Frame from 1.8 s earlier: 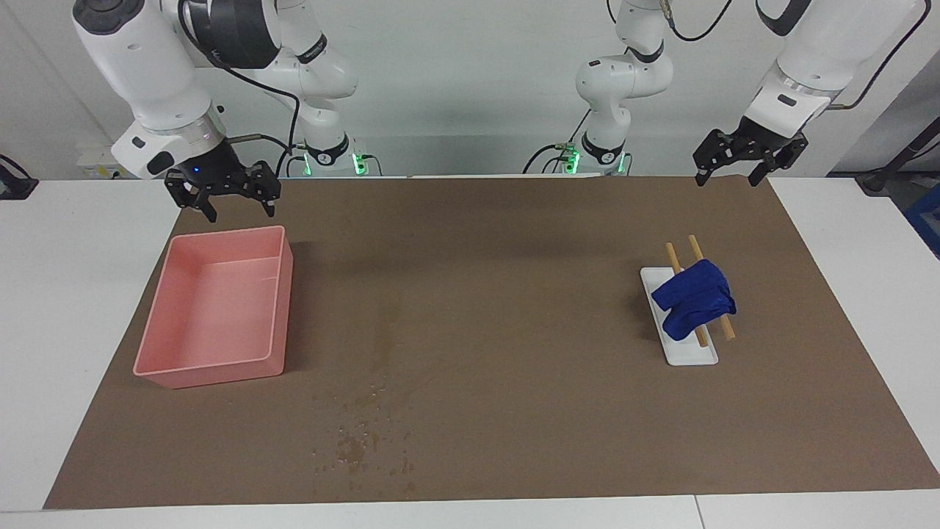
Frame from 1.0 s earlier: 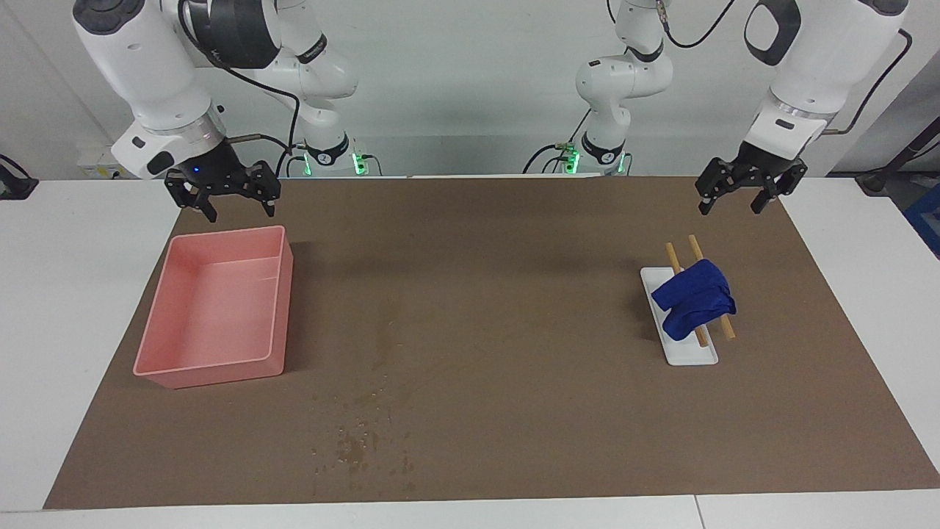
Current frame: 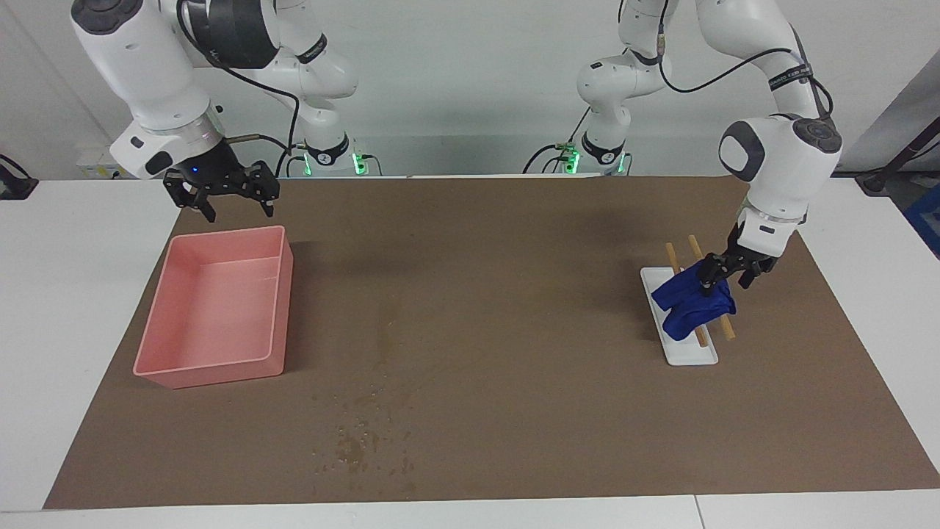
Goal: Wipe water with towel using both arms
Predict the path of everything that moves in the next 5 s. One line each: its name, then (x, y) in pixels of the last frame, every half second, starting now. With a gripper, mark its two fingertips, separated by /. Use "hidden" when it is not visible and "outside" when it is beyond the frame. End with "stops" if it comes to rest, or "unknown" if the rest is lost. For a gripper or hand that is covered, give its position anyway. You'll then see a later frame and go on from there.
blue towel: (695, 298) (696, 297) (702, 294) (677, 275) (621, 254) (543, 234) (502, 222) (494, 214) (489, 208) (463, 212) (422, 228)
robot's left gripper: (707, 294)/(743, 286) (711, 294)/(724, 290) (718, 284)/(724, 282) (711, 268)/(712, 267) (626, 231)/(625, 229) (544, 209)/(543, 206) (508, 197)/(507, 194) (485, 188)/(484, 185) (479, 185)/(479, 182) (479, 190)/(478, 187) (516, 211)/(512, 190)
robot's right gripper: (212, 218)/(266, 213) (188, 217)/(241, 214) (199, 203)/(251, 200) (234, 200)/(287, 193) (335, 179)/(380, 178) (401, 184)/(419, 200) (468, 197)/(481, 218) (467, 199)/(478, 221) (476, 210)/(479, 217) (457, 207)/(465, 209) (409, 228)/(419, 227)

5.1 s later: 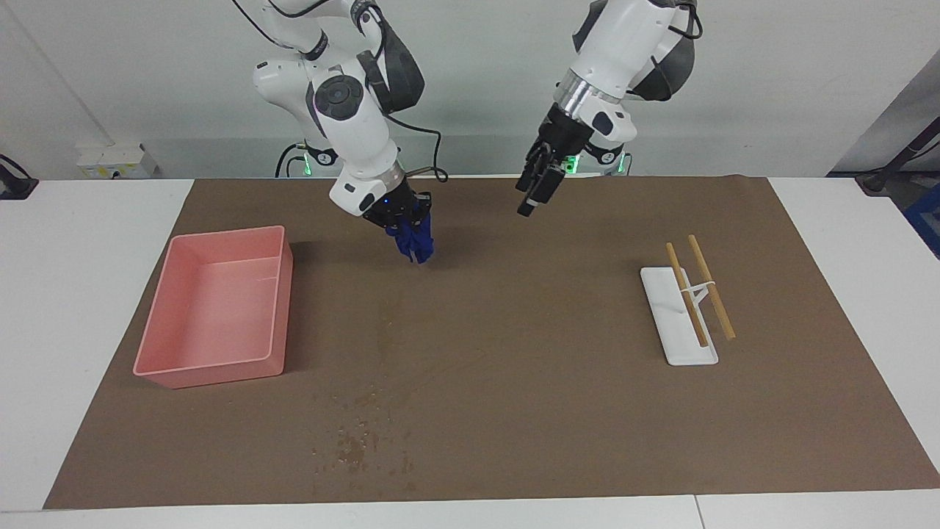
blue towel: (414, 235) (400, 294) (393, 330) (376, 366) (386, 363) (407, 323) (417, 279) (341, 248) (214, 264) (213, 305) (231, 334)
robot's left gripper: (547, 222)/(543, 198) (652, 238)/(675, 224) (689, 192)/(739, 189) stops
robot's right gripper: (401, 242)/(412, 239) (387, 309)/(396, 305) (385, 353)/(394, 348) (370, 386)/(378, 378) (400, 365)/(408, 359) (416, 309)/(425, 305) (414, 270)/(423, 267) (340, 236)/(351, 231) (208, 252)/(220, 245) (178, 294)/(208, 276) (156, 256)/(214, 232)

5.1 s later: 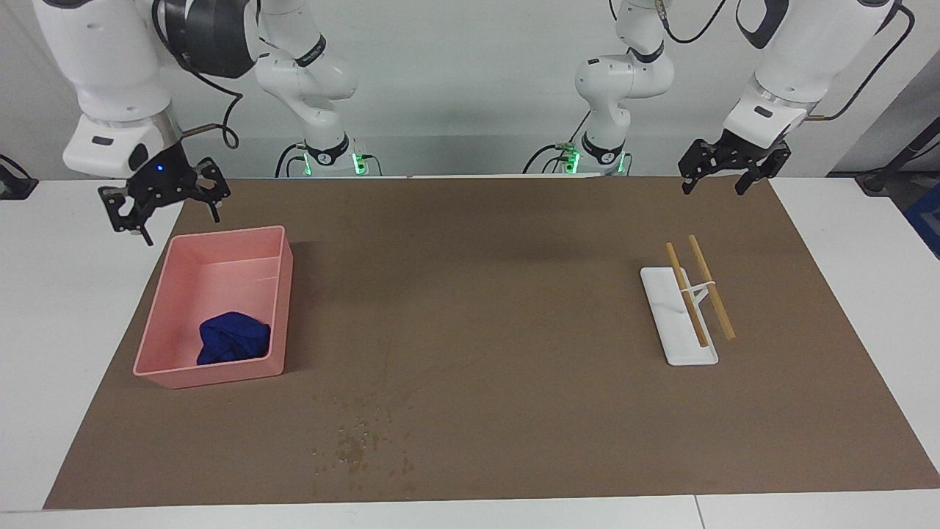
robot's right gripper: (152, 242)/(213, 221) (184, 207)/(241, 203) (233, 199)/(291, 196) (224, 199)/(282, 197) (221, 198)/(278, 196) (201, 196)/(259, 195) (198, 196)/(256, 194) (198, 198)/(257, 196) (206, 196)/(265, 193) stops

